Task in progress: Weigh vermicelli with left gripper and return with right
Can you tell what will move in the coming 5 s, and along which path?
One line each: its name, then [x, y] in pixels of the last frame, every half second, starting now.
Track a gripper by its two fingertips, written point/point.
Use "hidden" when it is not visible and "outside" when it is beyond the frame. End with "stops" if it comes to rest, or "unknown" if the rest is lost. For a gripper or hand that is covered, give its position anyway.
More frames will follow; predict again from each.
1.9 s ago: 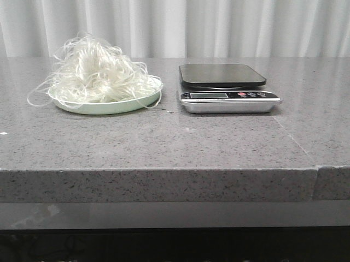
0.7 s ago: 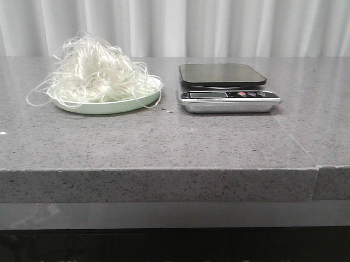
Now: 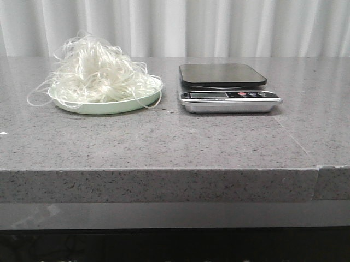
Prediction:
white vermicelli bundle: [100, 76] [100, 76] [100, 76] [100, 76] [101, 76] [102, 77] [102, 77] [89, 48] [144, 48] [198, 48] [218, 48]
left gripper: outside outside outside outside outside [100, 70]/[107, 63] [95, 71]/[100, 65] [90, 27]/[93, 23] [146, 26]/[145, 22] [202, 25]/[197, 21] [228, 19]/[202, 13]

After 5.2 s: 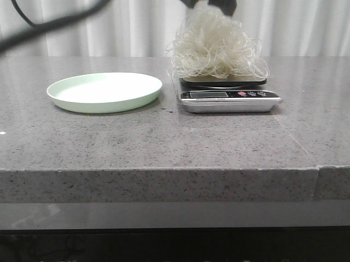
white vermicelli bundle: [217, 48] [217, 49] [217, 49] [217, 49] [217, 49] [216, 50] [217, 50] [175, 44] [124, 37] [108, 53] [111, 71]
right gripper: outside outside outside outside [217, 13]/[253, 10] [206, 43]/[241, 36] [211, 45]/[229, 41] [171, 30]/[185, 28] [121, 14]/[135, 12] [101, 8]/[127, 6] [100, 9]/[136, 5]

